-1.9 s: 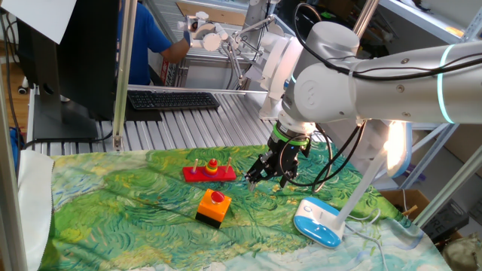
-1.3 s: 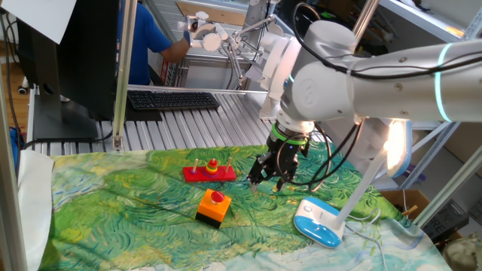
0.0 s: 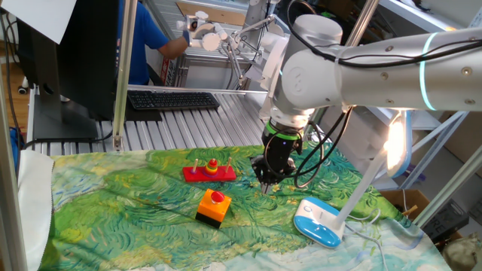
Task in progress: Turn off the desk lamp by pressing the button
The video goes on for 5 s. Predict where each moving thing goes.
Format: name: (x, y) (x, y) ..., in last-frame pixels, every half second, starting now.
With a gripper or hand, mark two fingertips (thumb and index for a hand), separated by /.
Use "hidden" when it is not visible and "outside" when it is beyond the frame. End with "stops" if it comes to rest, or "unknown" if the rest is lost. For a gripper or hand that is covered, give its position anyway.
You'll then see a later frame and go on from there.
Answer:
human hand on the right: (194, 27)/(196, 23) (194, 27)/(196, 23) (194, 28)/(195, 23) (194, 28)/(195, 24) (194, 29)/(195, 24) (194, 29)/(195, 25) (194, 30)/(195, 25) (196, 31)/(197, 27) (199, 34)/(202, 29) (203, 36)/(206, 32) (203, 37)/(206, 32)
gripper: (263, 193)/(263, 193) (263, 193)/(263, 193) (263, 193)/(263, 193) (262, 194)/(262, 194) (262, 197)/(262, 197) (262, 198)/(262, 198) (262, 197)/(262, 197) (266, 197)/(266, 197) (276, 199)/(276, 199) stops

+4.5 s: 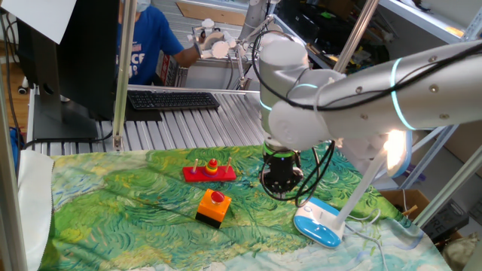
human hand on the right: (203, 36)/(206, 32) (203, 37)/(206, 32) (199, 38)/(202, 34) (191, 31)/(194, 26) (184, 16)/(187, 12) (183, 13)/(186, 8) (184, 14)/(187, 10) (192, 18)/(195, 14) (197, 21)/(200, 16) (200, 22)/(203, 17) (201, 21)/(204, 16)
gripper: (280, 199)/(280, 199) (280, 201)/(280, 201) (277, 209)/(277, 209) (275, 209)/(275, 209) (275, 210)/(275, 210) (276, 210)/(276, 210) (276, 207)/(276, 207) (284, 202)/(284, 202) (292, 205)/(292, 205) (296, 204)/(296, 204) (298, 202)/(298, 202)

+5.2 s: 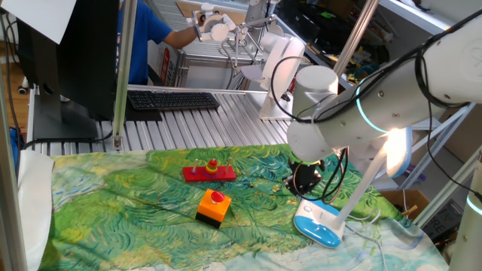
human hand on the right: (202, 20)/(205, 16) (202, 21)/(205, 16) (203, 21)/(206, 17) (196, 16)/(199, 11) (188, 12)/(191, 8) (184, 11)/(187, 7) stops
gripper: (300, 199)/(300, 199) (300, 199)/(300, 199) (301, 200)/(301, 200) (301, 200)/(301, 200) (300, 200)/(300, 200) (300, 200)/(300, 200) (296, 201)/(296, 201) (296, 201)/(298, 201) (293, 200)/(300, 200) (291, 200)/(302, 201) (289, 202)/(304, 203)

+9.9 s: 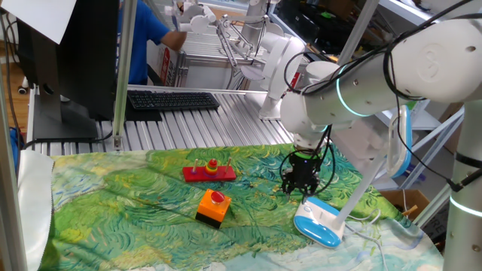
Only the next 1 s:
gripper: (288, 200)/(304, 202) (296, 198)/(305, 199) (303, 198)/(303, 198)

